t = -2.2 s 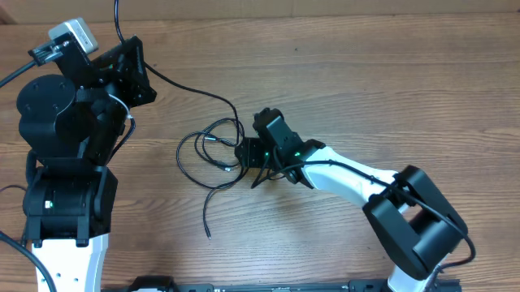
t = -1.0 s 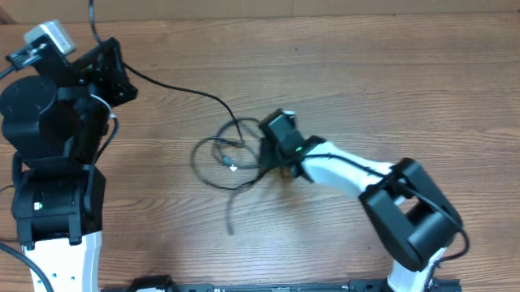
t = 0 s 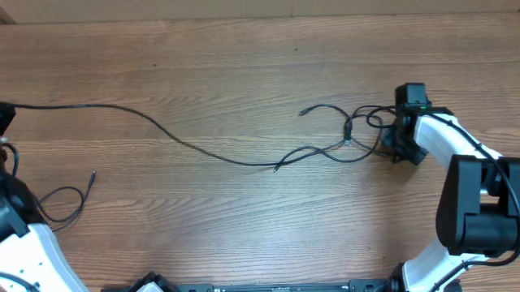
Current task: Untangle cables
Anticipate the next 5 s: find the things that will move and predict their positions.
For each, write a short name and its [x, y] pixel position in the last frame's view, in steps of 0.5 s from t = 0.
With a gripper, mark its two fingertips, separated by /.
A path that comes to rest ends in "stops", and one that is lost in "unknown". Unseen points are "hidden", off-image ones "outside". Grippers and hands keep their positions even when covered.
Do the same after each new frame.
long black cable: [207, 140] [214, 130] [264, 146] [306, 163] [323, 166] [323, 165] [320, 166] [321, 166] [324, 164] [328, 162] [331, 161]
black cable with silver USB plug: [349, 140] [353, 140] [354, 140] [354, 140] [354, 140] [354, 140] [354, 140] [355, 139] [356, 138] [358, 139] [360, 141]
robot's left gripper: outside [29, 68]/[29, 68] [172, 81]/[172, 81] [252, 101]/[252, 101] [283, 115]/[283, 115] [280, 114]/[280, 114] [272, 114]/[272, 114] stops
robot's right gripper: [404, 152]/[404, 152] [402, 153]/[403, 154] [399, 153]/[400, 154] [398, 153]/[399, 154] [392, 152]/[406, 163] [380, 124]/[398, 141] [364, 128]/[375, 135] [363, 136]/[367, 138] [368, 140]/[368, 140] [385, 141]/[385, 141] [416, 147]/[416, 147]

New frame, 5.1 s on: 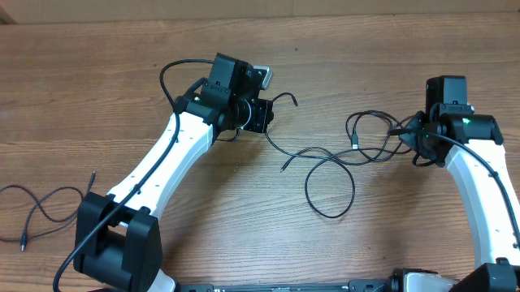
long black cable: [331, 161] [307, 157] [284, 156] [284, 157] [283, 157] [281, 156] [284, 160] [286, 167] [285, 173] stops
black cable with silver USB plug: [361, 141] [345, 141] [340, 141] [353, 142] stops
robot's left gripper: [271, 115]/[271, 115] [259, 110]/[260, 110] [274, 100]/[274, 100] [278, 101]/[278, 101] [268, 105]/[268, 105] [273, 100]/[273, 100] [279, 101]/[279, 101] [267, 100]/[269, 97] [234, 121]/[251, 104] [207, 127]/[235, 103] [204, 129]/[232, 104]
robot's right gripper: [419, 140]/[419, 140] [341, 133]/[341, 133] [284, 131]/[284, 131] [279, 131]/[279, 131] [278, 132]/[278, 132] [276, 133]/[278, 132] [276, 133]/[277, 133] [278, 135]/[278, 135] [280, 143]/[280, 143] [258, 161]/[258, 161] [265, 149]/[271, 145]

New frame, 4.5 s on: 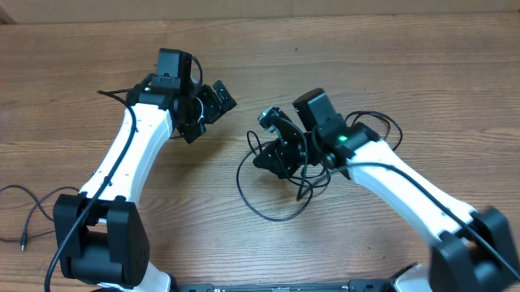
long black cable: [283, 175] [284, 176] [285, 178] [284, 181] [283, 184] [283, 185] [284, 184] [284, 183] [284, 184] [284, 185] [263, 166]
robot's left gripper: [207, 127]/[234, 103] [204, 129]/[232, 104] [198, 129]/[226, 105] [192, 128]/[222, 104] [189, 134]/[219, 110] [199, 134]/[231, 114] [224, 158]/[259, 144] [223, 178]/[260, 167] [221, 205]/[254, 189] [235, 203]/[251, 193] [234, 192]/[235, 192]
robot's right gripper: [257, 162]/[257, 162] [266, 147]/[273, 143] [262, 152]/[278, 144] [235, 182]/[254, 171] [233, 193]/[265, 176] [257, 136]/[298, 127] [323, 123]/[371, 127] [329, 131]/[378, 134] stops

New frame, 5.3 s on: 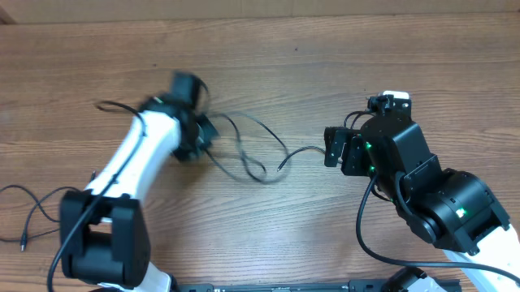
long black cable: [242, 148] [160, 85] [127, 90] [95, 94] [74, 94] [56, 93] [36, 79] [46, 98] [62, 94] [65, 80] [63, 104]
robot's left gripper: [203, 146]/[204, 146] [100, 78]/[100, 78] [54, 114]/[54, 114] [57, 117]/[57, 117] [38, 113]/[38, 113] [22, 115]/[22, 115] outside [19, 109]/[19, 108] [53, 107]/[54, 99] [57, 91]/[65, 53] [60, 52]/[66, 9]
robot's right gripper: [330, 133]/[379, 137] [322, 127]/[370, 131] [314, 122]/[360, 127] [311, 118]/[357, 123] [310, 116]/[356, 121] [310, 116]/[356, 120] [309, 115]/[355, 120] [307, 117]/[352, 121] [304, 116]/[350, 120] [304, 117]/[349, 121] [305, 120]/[350, 124]

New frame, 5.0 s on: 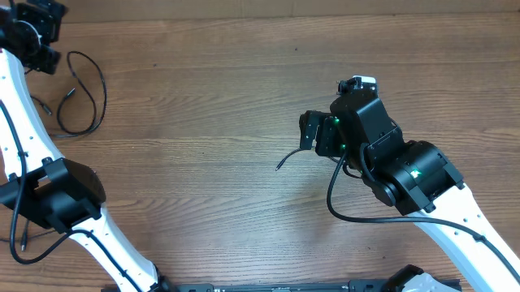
black cable with silver USB plug: [356, 142] [356, 142] [356, 142] [356, 142] [356, 142] [356, 142] [356, 142] [356, 142] [351, 143] [337, 146] [278, 131]
robot's left gripper: [63, 51]/[70, 9] [157, 44]/[186, 20] [268, 52]/[305, 58] [330, 63]/[366, 90] [337, 94]/[364, 118] [341, 108]/[363, 122] [341, 105]/[365, 116] [341, 115]/[364, 125] [346, 120]/[353, 123] [338, 121]/[338, 121] [266, 90]/[266, 90]
robot's right gripper: [305, 120]/[350, 124] [327, 109]/[372, 123] [428, 126]/[468, 155] [425, 142]/[468, 171] [429, 150]/[473, 179] [428, 151]/[473, 180] [428, 153]/[473, 182] [427, 159]/[473, 188] stops

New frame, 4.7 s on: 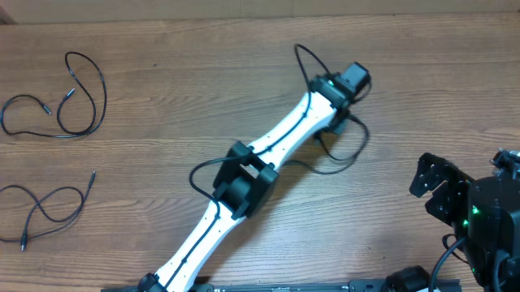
black cable with silver USB plug: [330, 148] [244, 121] [165, 94] [156, 68] [168, 80] [180, 106] [184, 114] [184, 114] [184, 114] [179, 113] [175, 112]
robot's left gripper: [319, 119]/[320, 119] [219, 76]/[219, 76] [120, 54]/[120, 54] [104, 3]/[104, 3] [117, 53]/[117, 53] [133, 92]/[143, 86] [145, 106]/[177, 81] [220, 114]/[241, 91] [227, 135]/[244, 116] [231, 136]/[231, 136] [194, 108]/[194, 108]
robot's right gripper: [425, 159]/[471, 188] [425, 157]/[470, 185] [424, 150]/[468, 179] [420, 150]/[463, 178] [420, 148]/[463, 176] [417, 150]/[459, 177] stops

